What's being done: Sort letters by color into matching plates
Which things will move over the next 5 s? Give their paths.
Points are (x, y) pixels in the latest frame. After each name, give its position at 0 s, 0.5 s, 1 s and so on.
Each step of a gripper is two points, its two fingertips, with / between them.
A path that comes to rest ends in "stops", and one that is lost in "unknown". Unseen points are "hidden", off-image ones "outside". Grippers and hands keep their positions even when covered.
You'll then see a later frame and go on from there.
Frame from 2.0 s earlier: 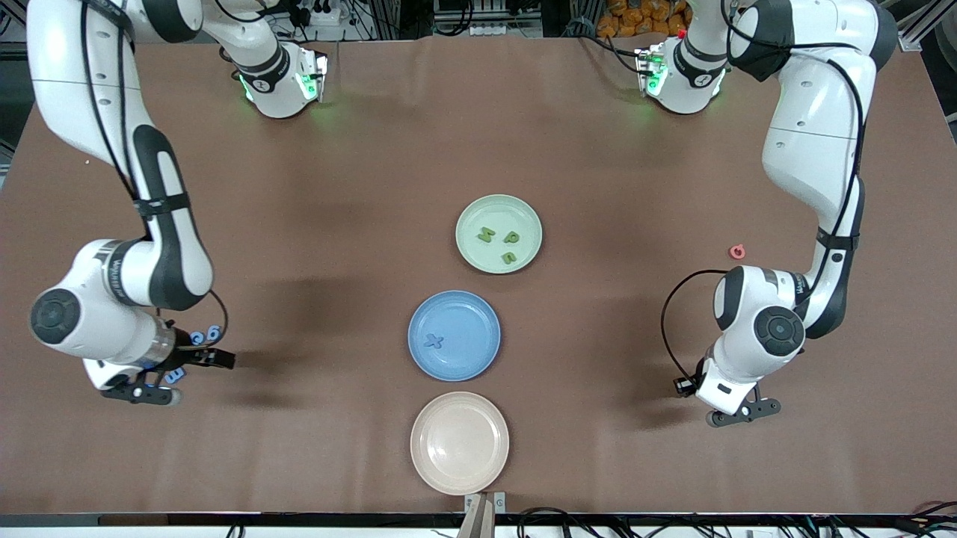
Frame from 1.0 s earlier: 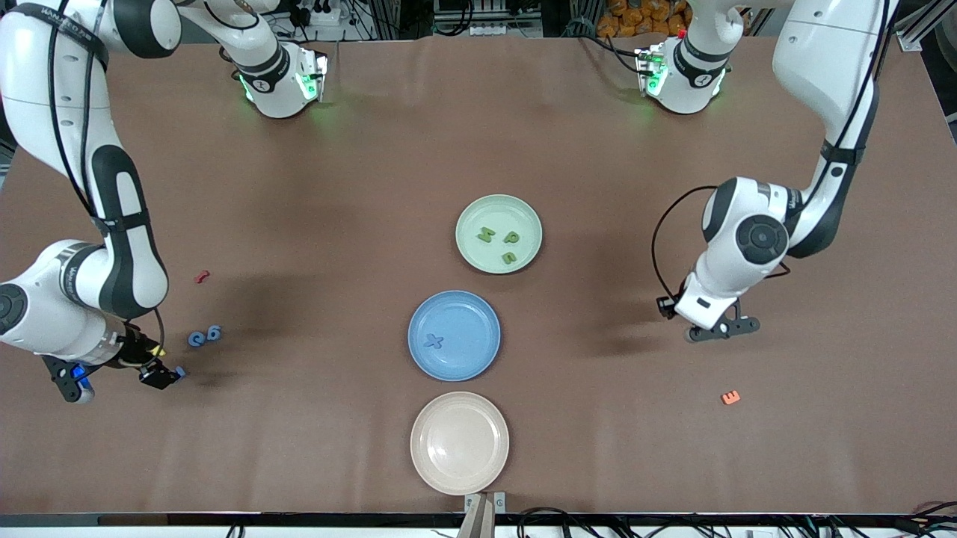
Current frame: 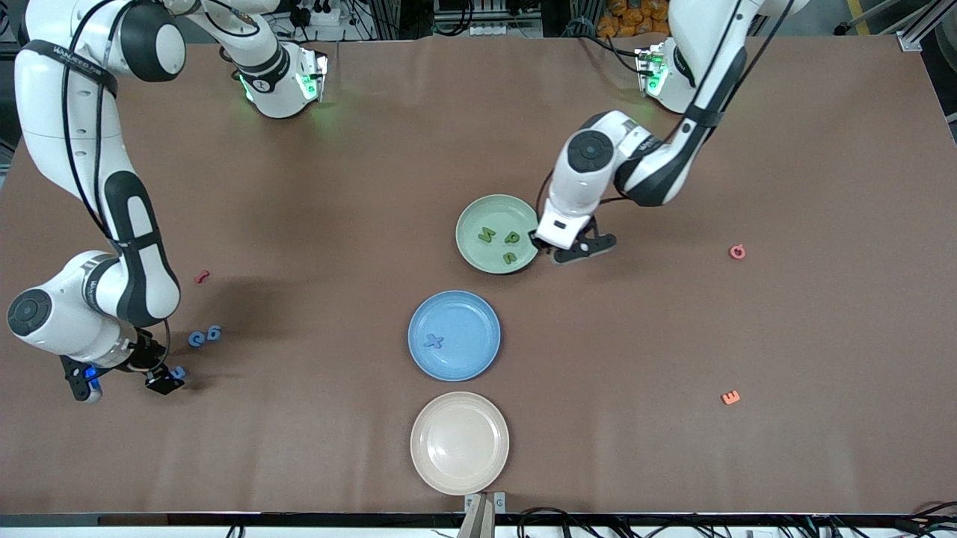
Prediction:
blue letter E: (176, 374) (176, 374) (176, 374) (177, 374) (178, 375) (178, 376) (181, 377) (190, 381) (199, 383) (220, 383) (275, 370)
robot's left gripper: (548, 250)/(561, 245) (483, 227)/(497, 222) (476, 228)/(511, 216) (492, 259)/(529, 248) (544, 295)/(584, 286) (628, 327)/(670, 322) (677, 325)/(720, 325) (658, 295)/(701, 296) (673, 298)/(719, 298) (707, 283)/(760, 285) (752, 247)/(802, 245)
robot's right gripper: (163, 353)/(178, 384) (167, 359)/(179, 384) (170, 365)/(178, 382) (174, 370)/(180, 383) (175, 373)/(180, 383) (175, 373)/(180, 383) (177, 375)/(182, 384) (185, 378)/(192, 387) (193, 385)/(202, 393) (213, 385)/(223, 391) (272, 375)/(284, 379)

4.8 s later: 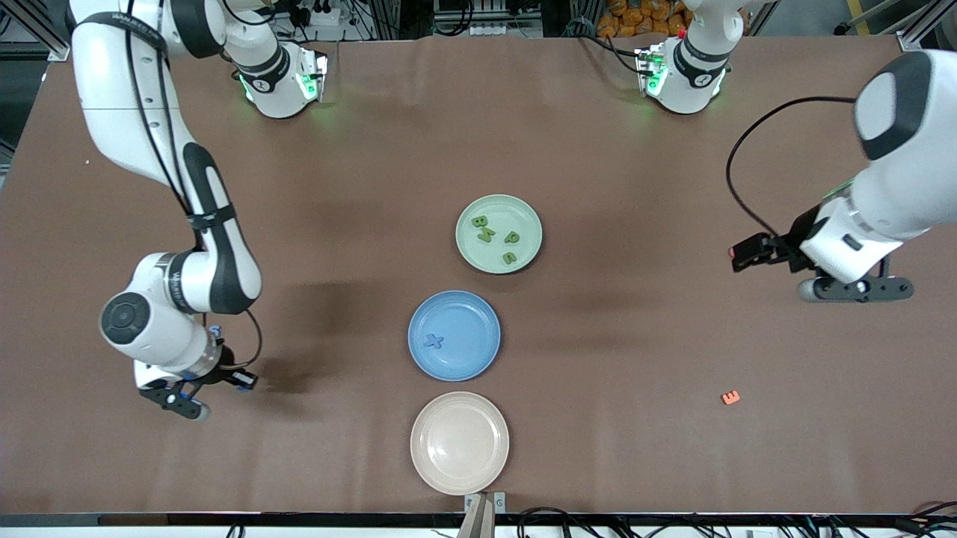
blue letter E: (241, 381) (317, 356) (394, 331) (462, 312) (471, 321) stops
robot's left gripper: (736, 266)/(788, 266) (747, 239)/(795, 235) (743, 223)/(792, 220) (792, 228)/(848, 225) (841, 221)/(901, 216) (868, 218)/(931, 216) (873, 218)/(936, 216) (853, 216)/(917, 217) (843, 222)/(907, 223) (845, 225)/(914, 225) (821, 219)/(888, 222)
robot's right gripper: (241, 379)/(252, 385) (312, 366)/(324, 371) (392, 335)/(404, 340) (445, 318)/(457, 322) (451, 323)/(472, 329) (408, 336)/(446, 346) (319, 358)/(359, 367) (232, 366)/(270, 382) (169, 348)/(192, 379) (162, 339)/(167, 380) (176, 332)/(176, 371)

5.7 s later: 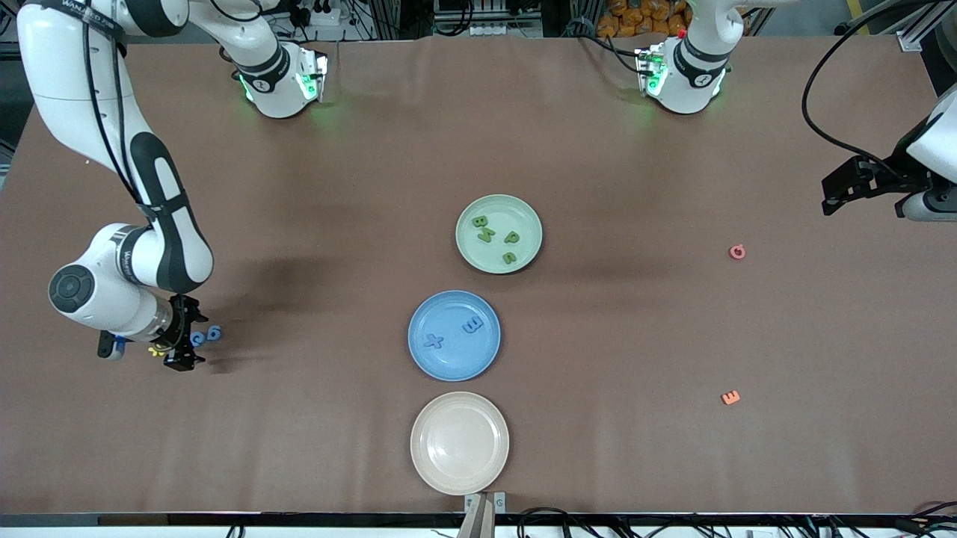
blue 6-shaped letter: (214, 332) (214, 332) (214, 333) (215, 335) (218, 338) hidden hidden hidden hidden hidden (446, 321)
robot's left gripper: (827, 211)/(894, 212) (863, 200)/(929, 195) (875, 187)/(941, 180) (896, 185)/outside (890, 186)/(956, 175) (885, 189)/(950, 179) (881, 195)/(946, 186) (885, 195)/(950, 185) (884, 195)/(949, 186) (830, 200)/(892, 190) (807, 200)/(865, 192)
robot's right gripper: (203, 321)/(200, 359) (212, 317)/(209, 353) (216, 321)/(213, 347) (216, 329)/(215, 344) (216, 336)/(218, 350) (219, 348)/(230, 357) (278, 356)/(294, 358) (375, 346)/(391, 343) (427, 328)/(443, 323) (420, 330)/(457, 318) (354, 360)/(395, 347)

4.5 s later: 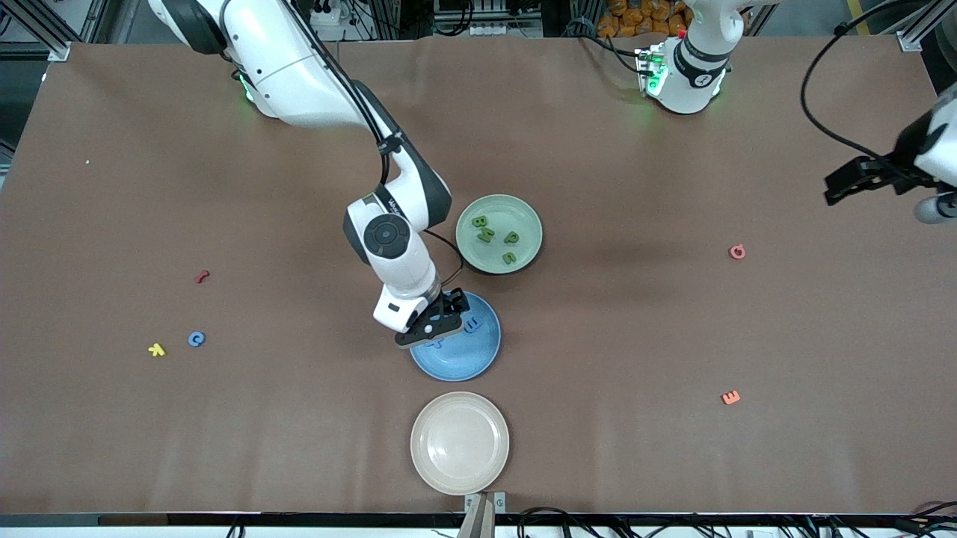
robot's left gripper: (831, 200)/(893, 190) (807, 200)/(865, 192) (797, 214)/(852, 208) (812, 219)/(871, 216) stops
robot's right gripper: (421, 329)/(457, 318) (355, 359)/(396, 346) (264, 376)/(307, 366) (189, 366)/(231, 365) (152, 353)/(192, 359) (154, 346)/(191, 354) (167, 338)/(202, 348) (173, 334)/(207, 343) (179, 336)/(205, 343) (186, 338)/(199, 342) (189, 347)/(202, 350)

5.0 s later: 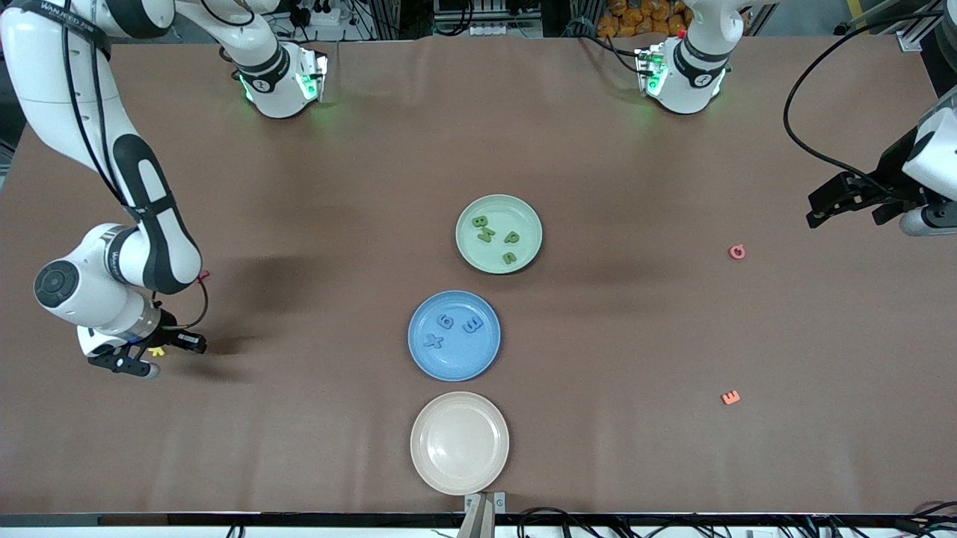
robot's left gripper: (812, 223)/(872, 220) (802, 233)/(861, 230) (793, 232)/(852, 230) (787, 232)/(847, 231) (774, 239)/(832, 239) (765, 240)/(822, 241) (763, 242)/(821, 243) (774, 244)/(832, 244) (764, 245)/(822, 246) (761, 246)/(819, 247) (748, 243)/(806, 246)
robot's right gripper: (189, 346)/(202, 349) (216, 356)/(230, 360) (299, 353)/(312, 357) (380, 335)/(393, 338) (429, 323)/(443, 326) (426, 323)/(452, 327) (377, 342)/(418, 341) (281, 371)/(323, 366) (180, 366)/(228, 360) (89, 334)/(147, 330) (18, 262)/(88, 259)

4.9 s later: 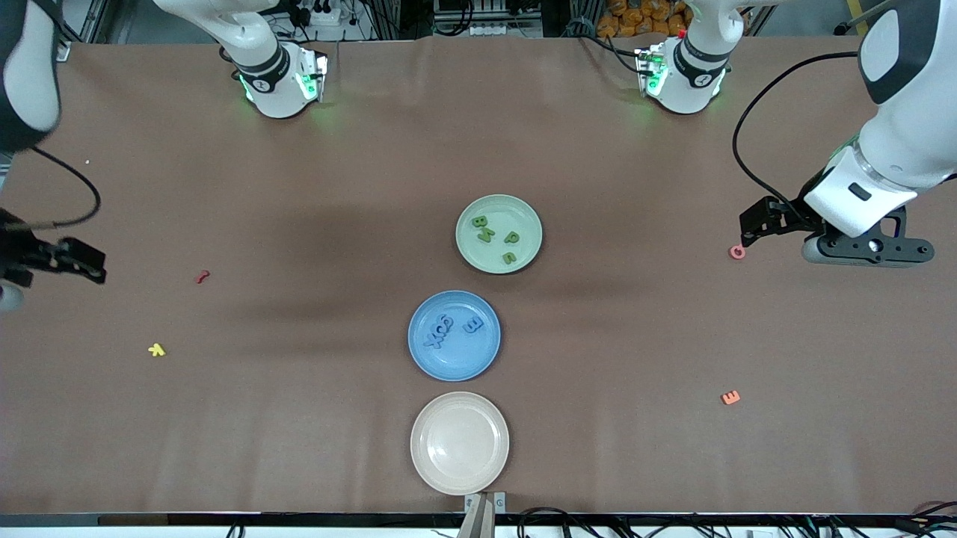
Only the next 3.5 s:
robot's left gripper: (746, 242)/(804, 246) (748, 242)/(806, 246) (753, 244)/(811, 245) (780, 237)/(839, 234) (786, 218)/(846, 216) stops
robot's right gripper: (34, 281)/(101, 278) outside/(72, 215) (22, 221)/(92, 218) (26, 219)/(91, 219) (35, 216)/(98, 216) stops

